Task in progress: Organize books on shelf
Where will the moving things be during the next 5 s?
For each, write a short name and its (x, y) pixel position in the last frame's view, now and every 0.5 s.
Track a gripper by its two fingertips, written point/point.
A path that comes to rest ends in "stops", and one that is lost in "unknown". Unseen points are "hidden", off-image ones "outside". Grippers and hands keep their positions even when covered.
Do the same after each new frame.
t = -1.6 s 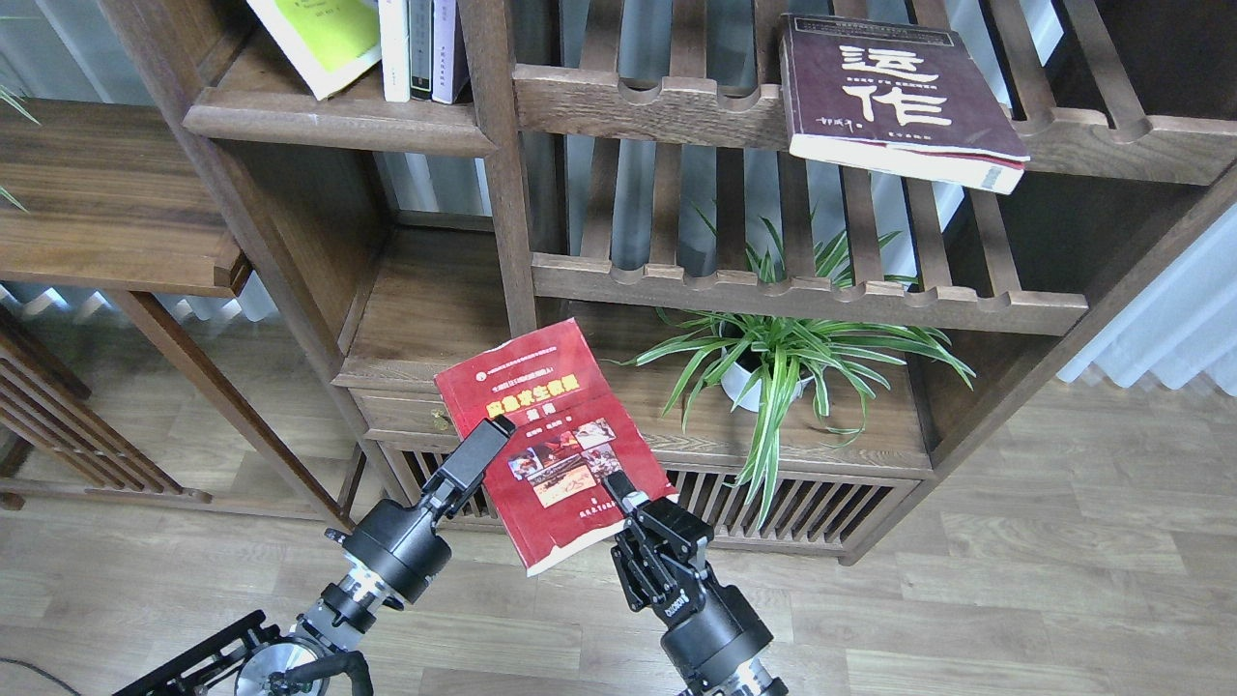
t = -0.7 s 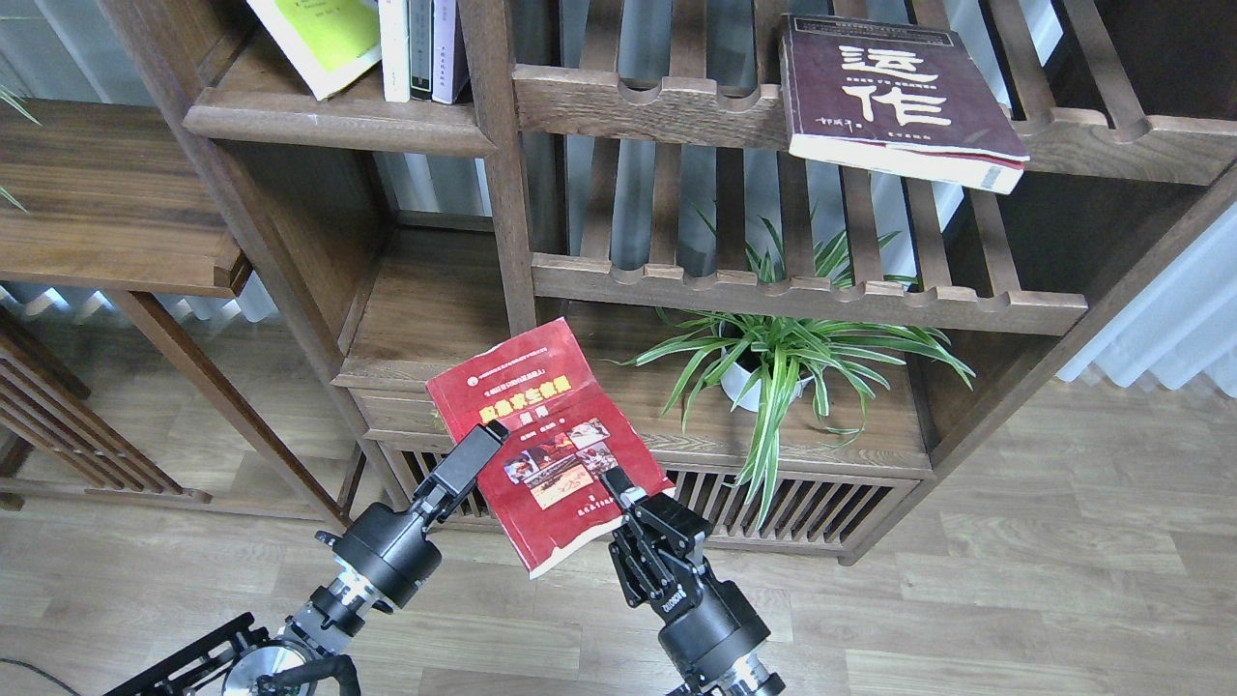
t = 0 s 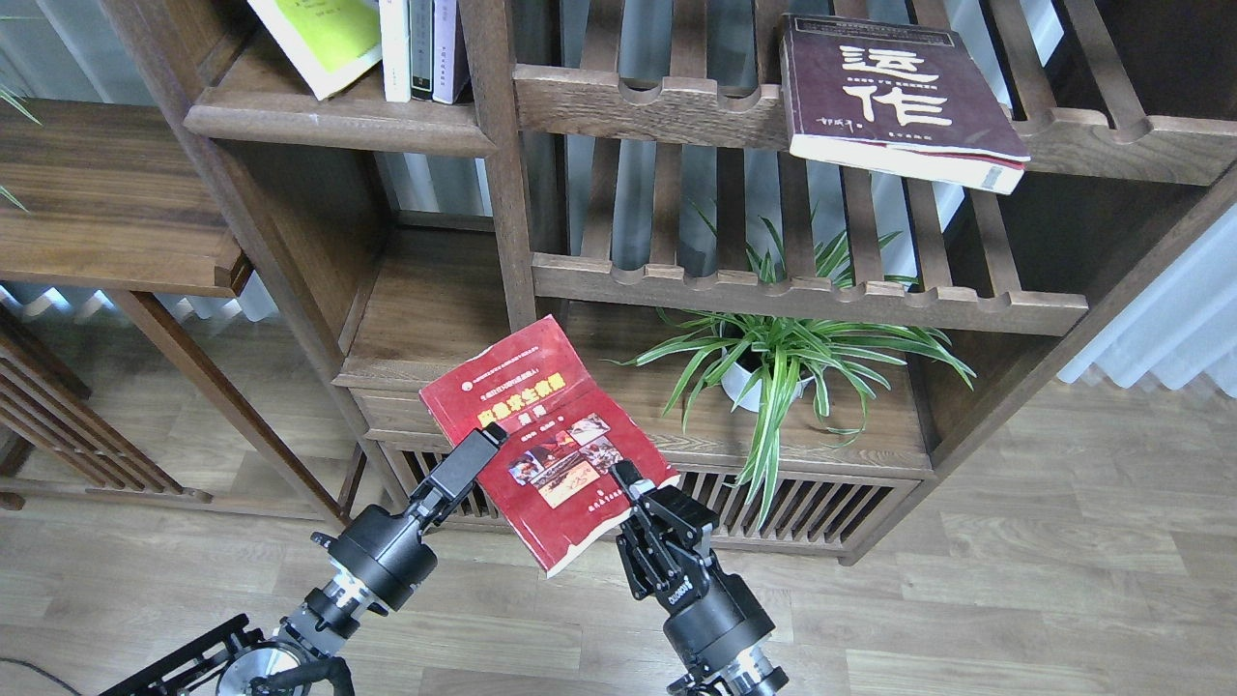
red book with yellow title: (549, 445) (524, 450) (501, 457) (504, 395) (492, 279) (445, 147) (397, 63) (330, 27) (259, 14) (240, 10) (232, 2)
robot's left gripper: (504, 423)/(510, 428) (490, 423)/(497, 430) (466, 411)/(470, 417) (488, 384)/(490, 390) (472, 190)/(476, 197) (402, 46)/(408, 53) outside/(380, 3) outside outside outside outside
robot's right gripper: (641, 464)/(605, 479) (660, 460)/(594, 490) (742, 464)/(676, 484) (743, 463)/(677, 482) (720, 446)/(652, 470) (716, 444)/(648, 470) (712, 452)/(645, 478) stops

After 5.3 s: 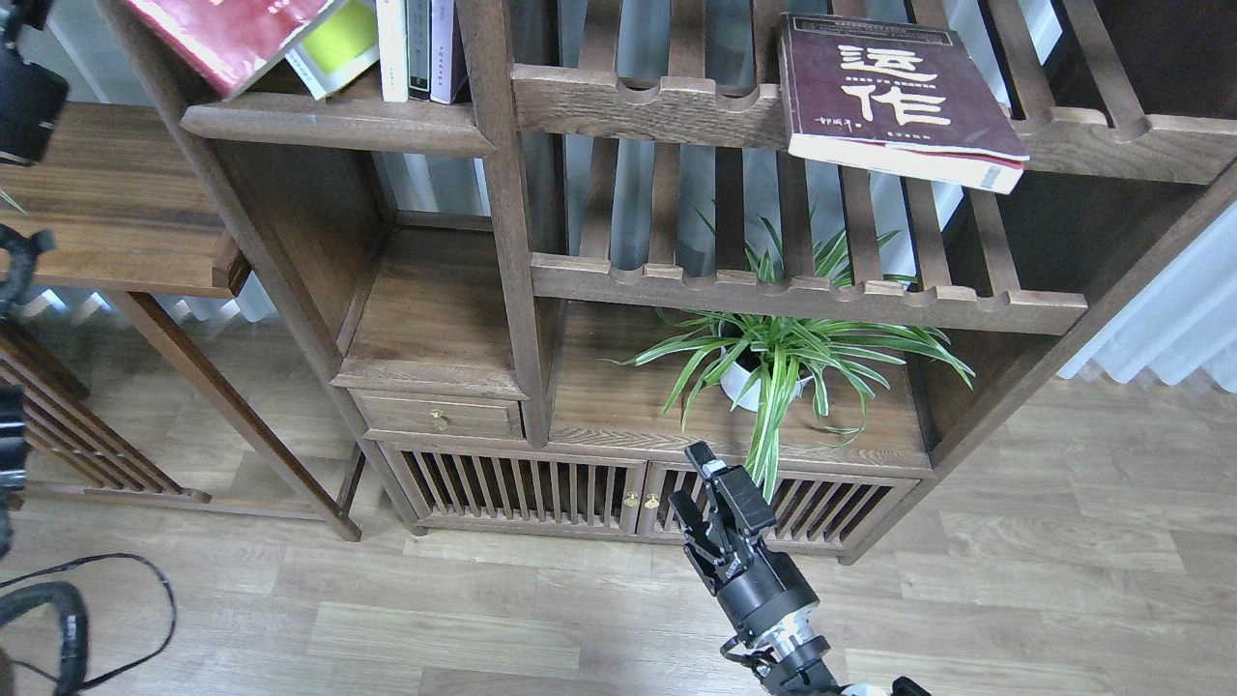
red book with yellow title: (222, 0) (119, 4) (110, 0) (138, 0) (165, 0) (179, 0) (213, 0) (251, 0) (257, 0) (298, 0) (323, 0)
robot's right gripper: (716, 462)/(648, 490) (716, 462)/(647, 490) (715, 462)/(645, 491) (707, 466)/(637, 497) (702, 470)/(632, 501) (692, 482)/(623, 516) (693, 475)/(623, 508) stops

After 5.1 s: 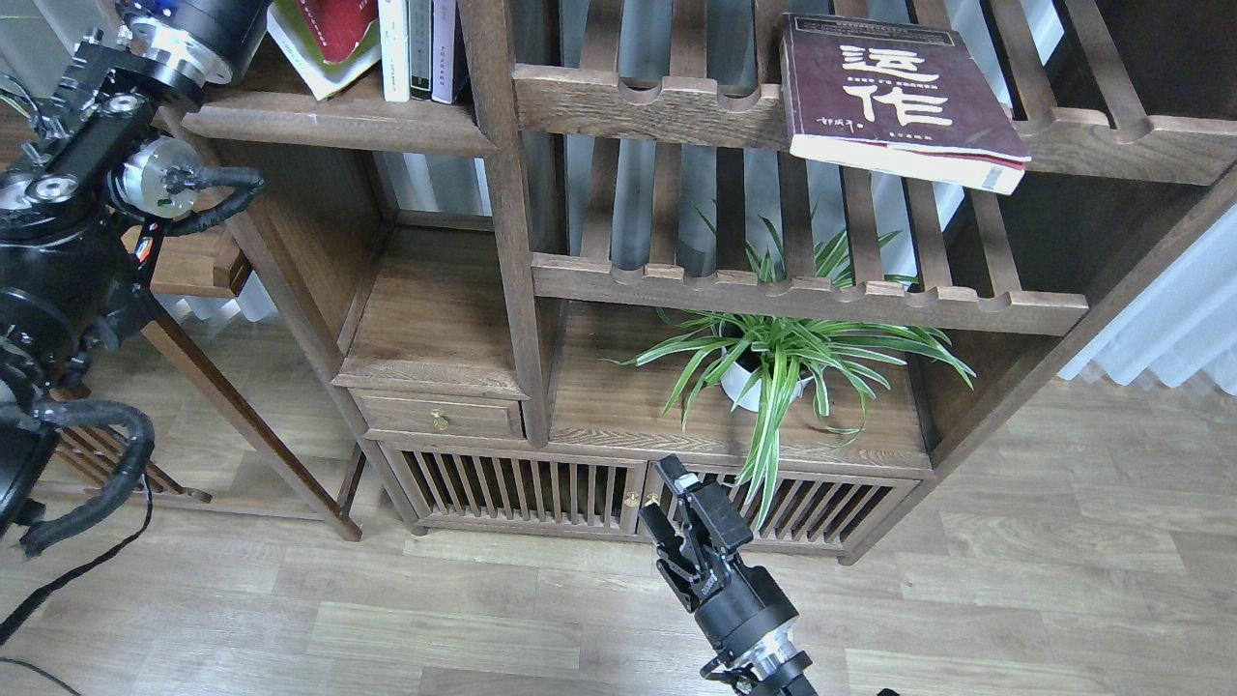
robot's left gripper: outside outside outside outside outside outside outside outside (347, 160)/(413, 221) (381, 328)/(439, 391) (371, 344)/(440, 404)
robot's right gripper: (687, 470)/(617, 504) (689, 469)/(618, 503) (690, 468)/(619, 502) (688, 470)/(618, 504) (688, 471)/(618, 506) (699, 459)/(628, 491) (713, 414)/(638, 442) (755, 362)/(674, 385) (825, 336)/(739, 357) (888, 220)/(793, 237) (887, 180)/(794, 196)

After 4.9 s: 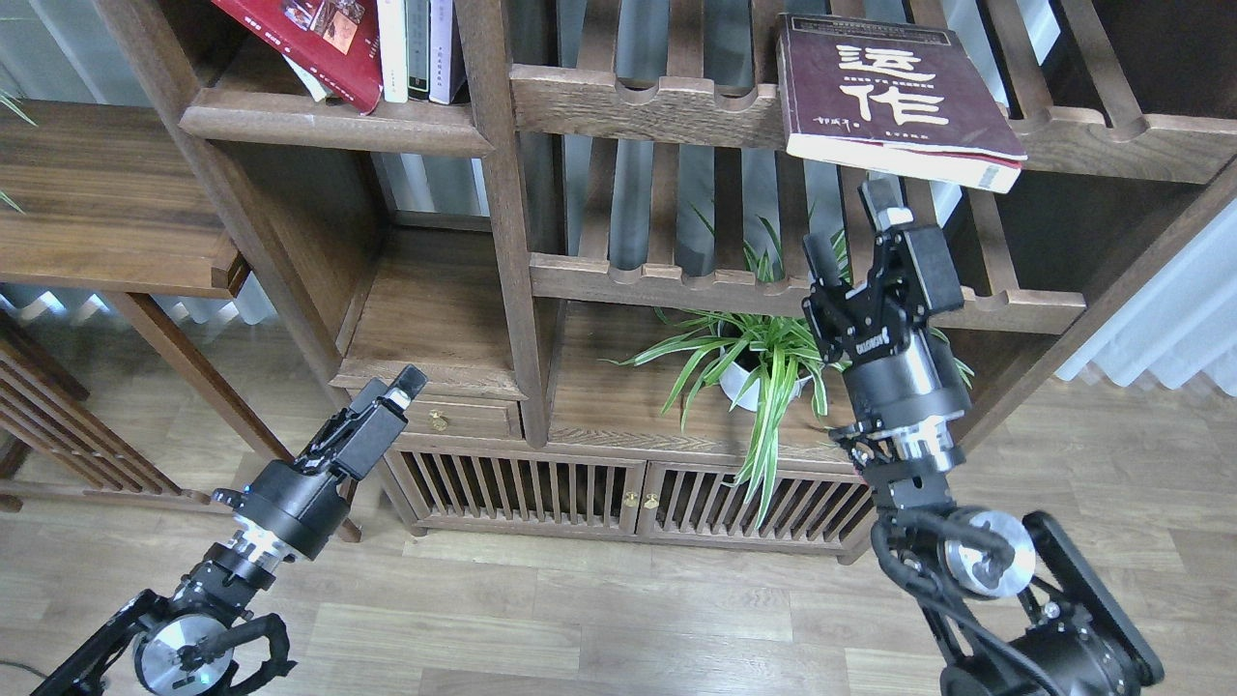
maroon book with large white characters: (899, 101) (899, 101) (899, 101) (899, 101) (899, 101) (909, 95) (938, 78) (833, 130) (702, 195) (700, 238) (679, 296)
robot's left gripper: (372, 346)/(441, 406) (442, 305)/(511, 370) (458, 289)/(527, 354) (463, 305)/(530, 369) (463, 310)/(530, 375) (461, 325)/(528, 389) (464, 339)/(530, 402) (483, 342)/(548, 407) (480, 325)/(554, 384) (482, 317)/(546, 369) (490, 327)/(557, 383)
robot's right gripper: (881, 197)/(788, 213) (914, 155)/(820, 166) (887, 136)/(793, 150) (889, 123)/(796, 136) (932, 109)/(858, 112) (961, 96)/(954, 96) (984, 102)/(981, 102) (933, 128)/(931, 128) (745, 247)/(743, 248) (744, 303)/(742, 303) (708, 344)/(706, 345)

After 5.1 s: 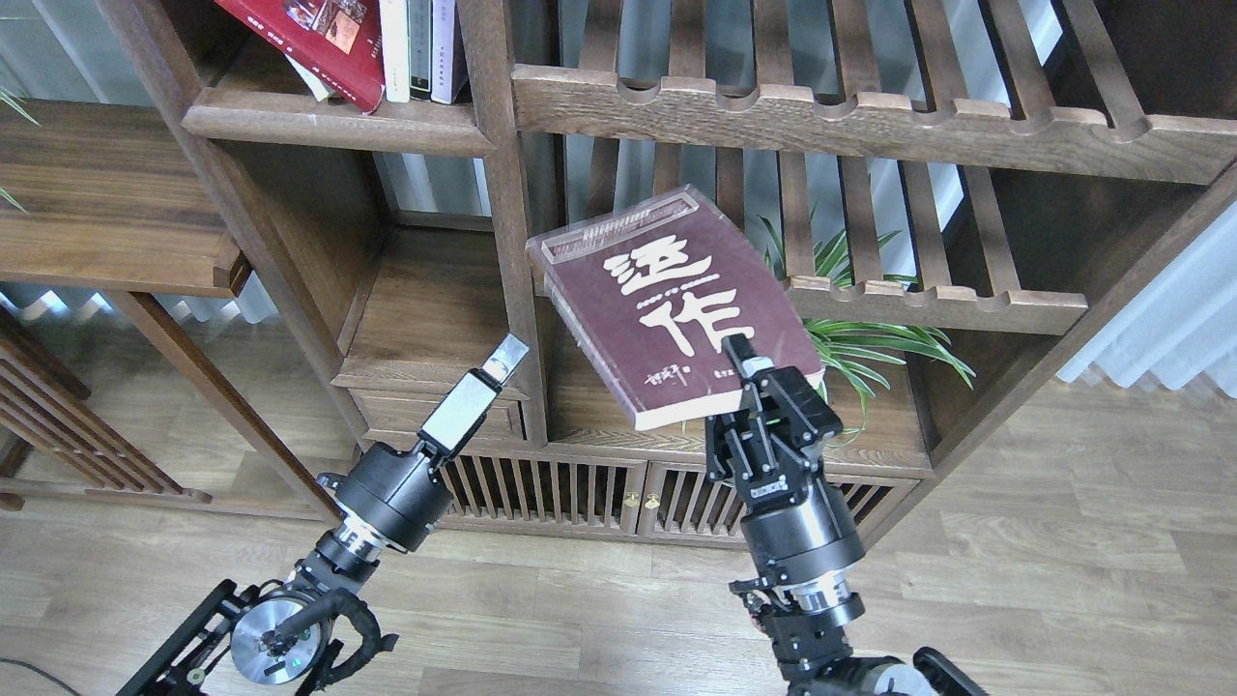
maroon book with large white characters: (675, 307) (626, 355) (610, 384) (588, 404) (582, 418) (575, 410) (580, 412) (573, 403) (531, 304) (489, 205) (308, 57)
robot's left gripper: (484, 331)/(552, 387) (480, 343)/(548, 396) (494, 367)/(558, 417) (523, 393)/(582, 439) (547, 399)/(569, 416) (555, 405)/(560, 409) (558, 410)/(563, 414) (549, 420)/(553, 424) (493, 323)/(497, 327) (479, 169)/(482, 173) (265, 25)/(271, 29)
robot's right gripper: (693, 356)/(691, 356) (677, 396)/(674, 396) (644, 410)/(640, 411) (628, 425)/(625, 427) (614, 447)/(611, 448) (617, 445)/(608, 449) (646, 434)/(587, 459) (708, 433)/(641, 455) (719, 426)/(653, 449) stops

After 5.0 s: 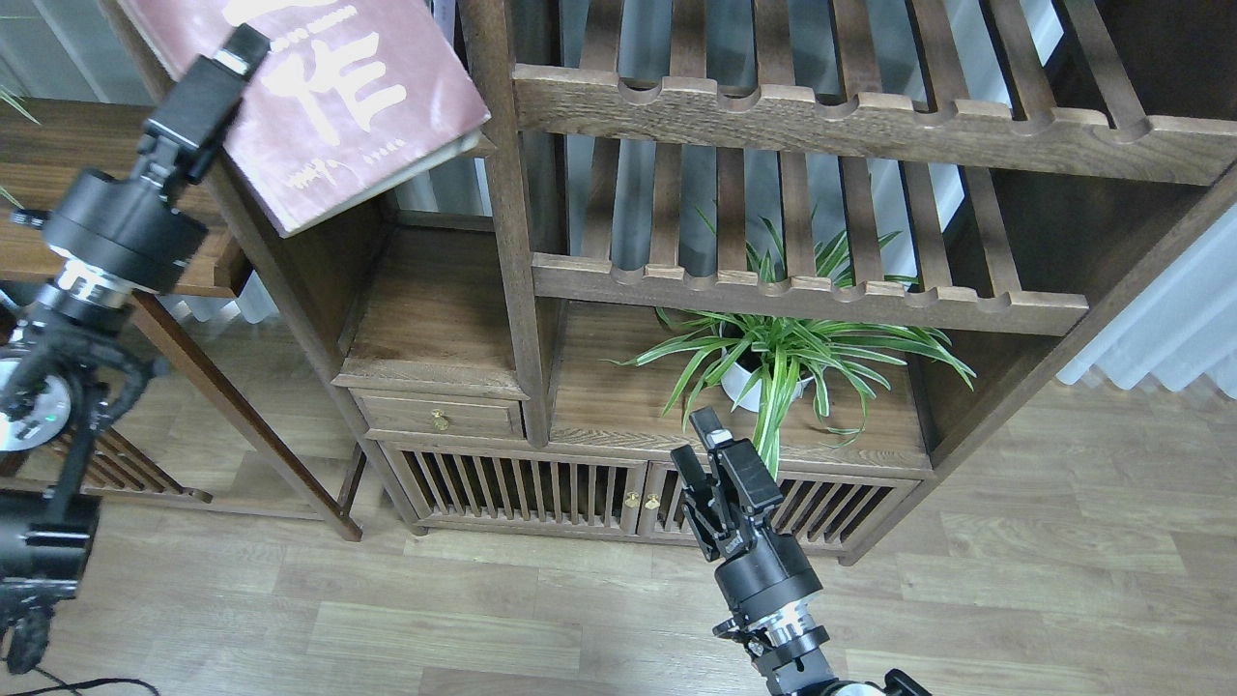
maroon book with large white characters: (305, 54) (209, 31) (171, 4) (251, 4) (236, 0) (205, 0) (259, 0) (251, 0) (220, 0) stops
robot's left gripper: (262, 24)/(268, 28) outside outside outside outside outside outside outside outside outside outside
robot's right gripper: (719, 420)/(653, 444) (713, 424)/(647, 449) (708, 420)/(641, 447) (709, 421)/(642, 447) (710, 421)/(643, 447) (709, 424)/(642, 451) (708, 433)/(641, 460) (703, 437)/(637, 464) (692, 433)/(625, 462) (670, 445)/(603, 477) (673, 443)/(606, 474)

